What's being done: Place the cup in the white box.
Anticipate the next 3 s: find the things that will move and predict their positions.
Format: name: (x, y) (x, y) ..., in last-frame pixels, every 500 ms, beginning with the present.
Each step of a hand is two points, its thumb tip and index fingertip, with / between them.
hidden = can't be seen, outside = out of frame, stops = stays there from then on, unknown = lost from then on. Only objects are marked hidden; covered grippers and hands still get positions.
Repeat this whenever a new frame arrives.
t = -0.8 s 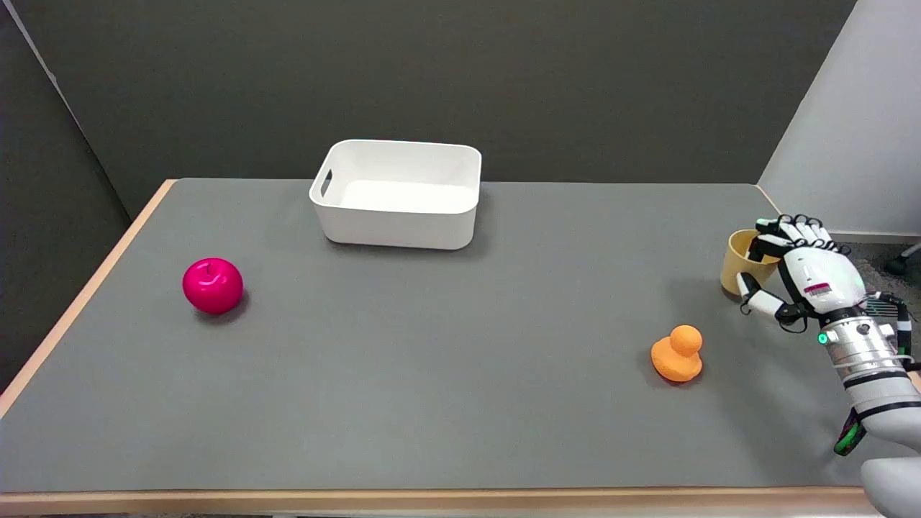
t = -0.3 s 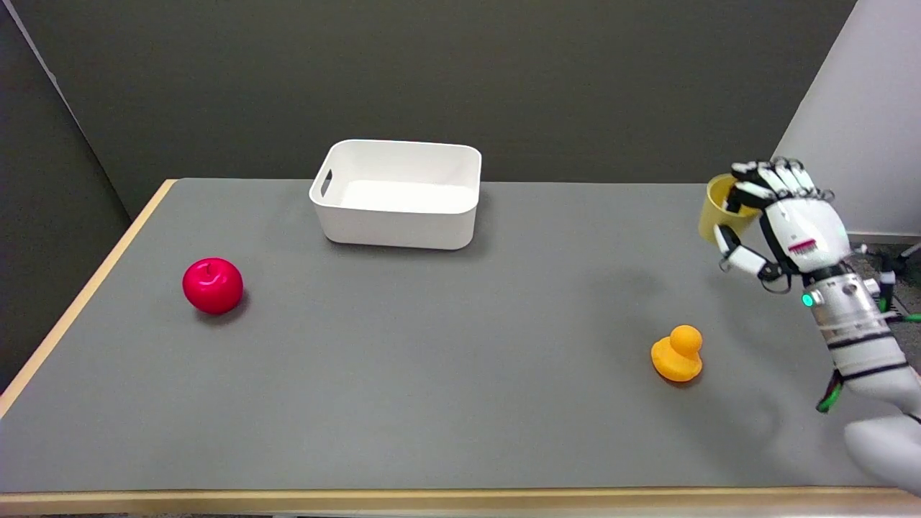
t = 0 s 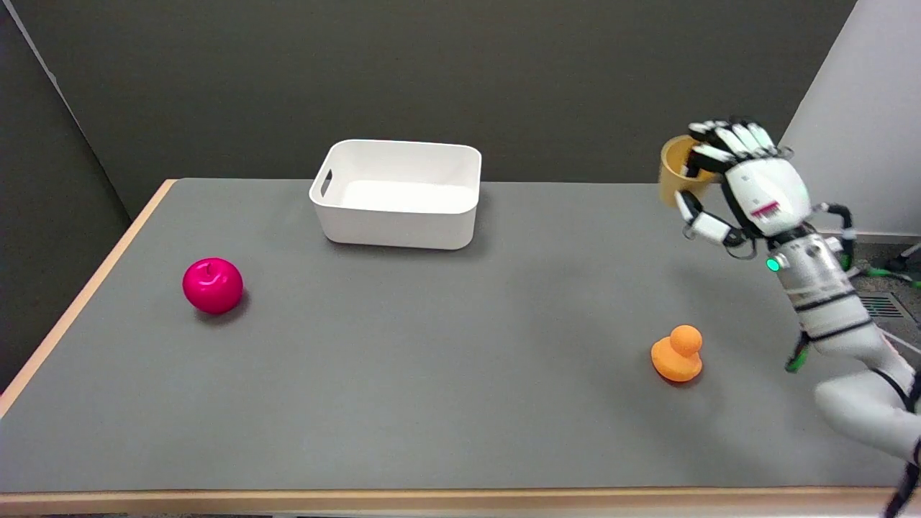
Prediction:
yellow cup: (685, 171) (590, 129) (497, 131) (453, 162) (425, 184) (427, 201) (429, 213)
white robot hand: (681, 193)/(692, 173) (589, 150)/(597, 128) (495, 150)/(501, 127) (453, 176)/(456, 155) (425, 193)/(427, 173) (420, 195)/(419, 142) (417, 196)/(414, 118)

